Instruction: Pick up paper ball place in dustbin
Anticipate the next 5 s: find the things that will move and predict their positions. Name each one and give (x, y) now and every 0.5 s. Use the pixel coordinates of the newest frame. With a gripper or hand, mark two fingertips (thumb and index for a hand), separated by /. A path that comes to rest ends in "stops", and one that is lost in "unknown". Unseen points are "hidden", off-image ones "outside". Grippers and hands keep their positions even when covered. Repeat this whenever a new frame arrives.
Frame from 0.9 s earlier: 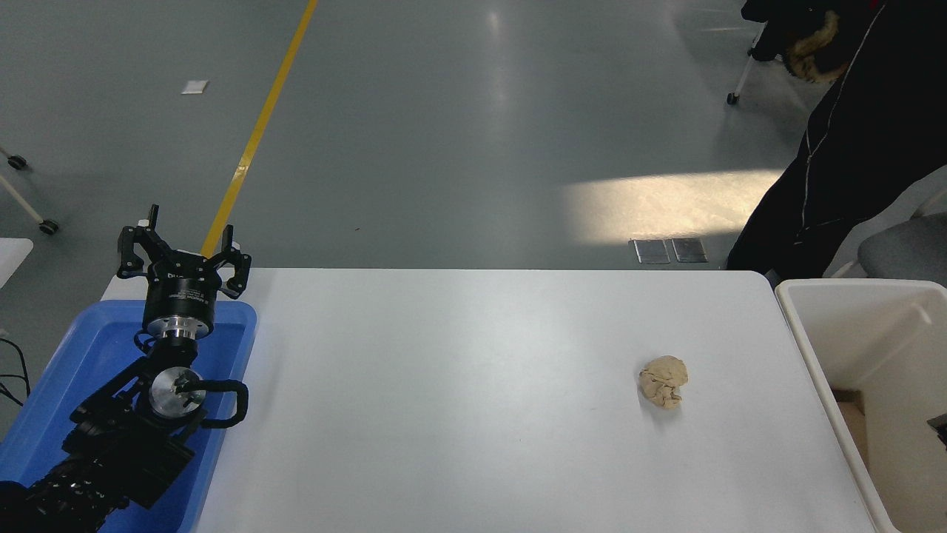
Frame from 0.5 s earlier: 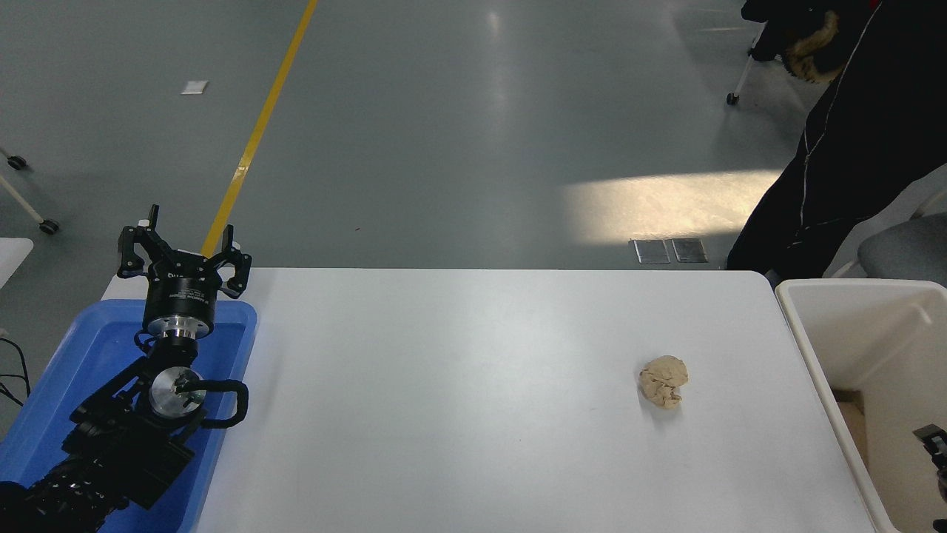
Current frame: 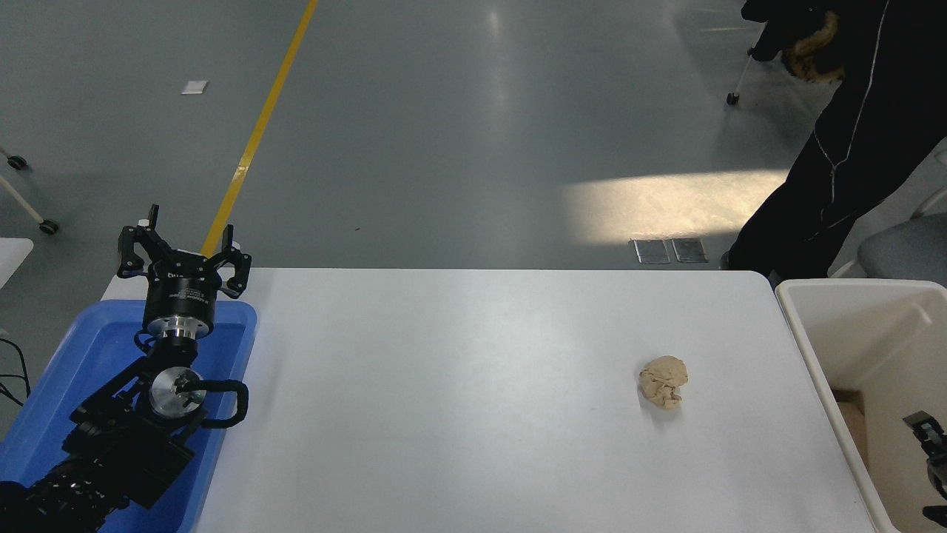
robot's right gripper: (928, 435)/outside (905, 383)/(946, 440) (846, 315)/(895, 364) (714, 303)/(779, 331) (655, 301)/(732, 318) (617, 278)/(702, 297) (631, 282)/(706, 304) (656, 325)/(718, 349) (653, 357)/(709, 381) (645, 368)/(699, 392) (662, 385)/(662, 385)

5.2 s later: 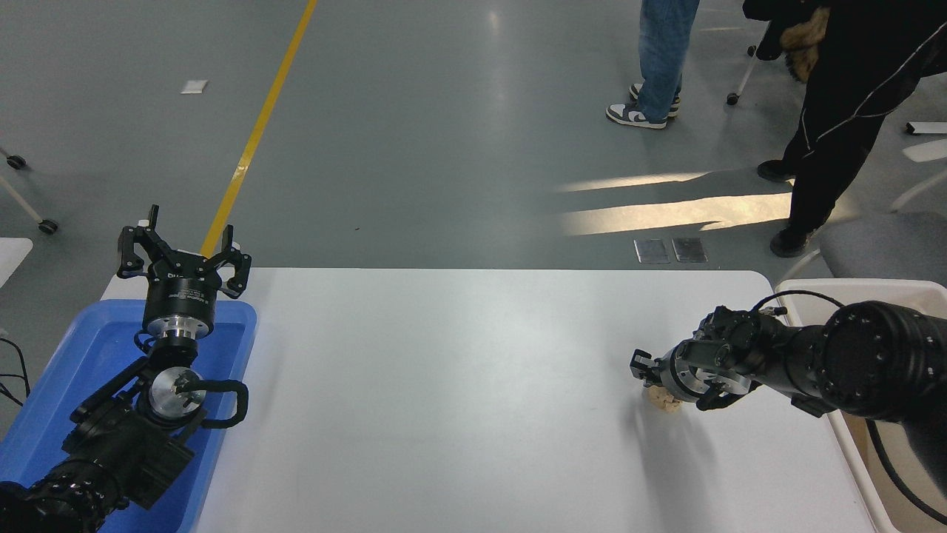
crumpled brown paper ball: (667, 388) (681, 385) (705, 352) (699, 311) (728, 312) (819, 314) (918, 365) (898, 389) hidden hidden hidden
bystander's hand: outside (832, 12)/(851, 43) (882, 32)/(865, 49) outside (934, 62)/(919, 81) (942, 74)/(925, 93) (875, 75)/(870, 92) (838, 68)/(835, 83) (817, 69)/(811, 83) (795, 73)/(784, 86) (806, 86)/(791, 97)
robot's right gripper: (666, 387)/(666, 387) (681, 383)/(681, 383) (704, 340)/(704, 340) (690, 302)/(690, 302) (718, 310)/(718, 310) (816, 312)/(816, 312) (920, 356)/(920, 356) (895, 379)/(899, 384) (870, 358)/(913, 410) (876, 356)/(919, 408) (879, 330)/(921, 381)

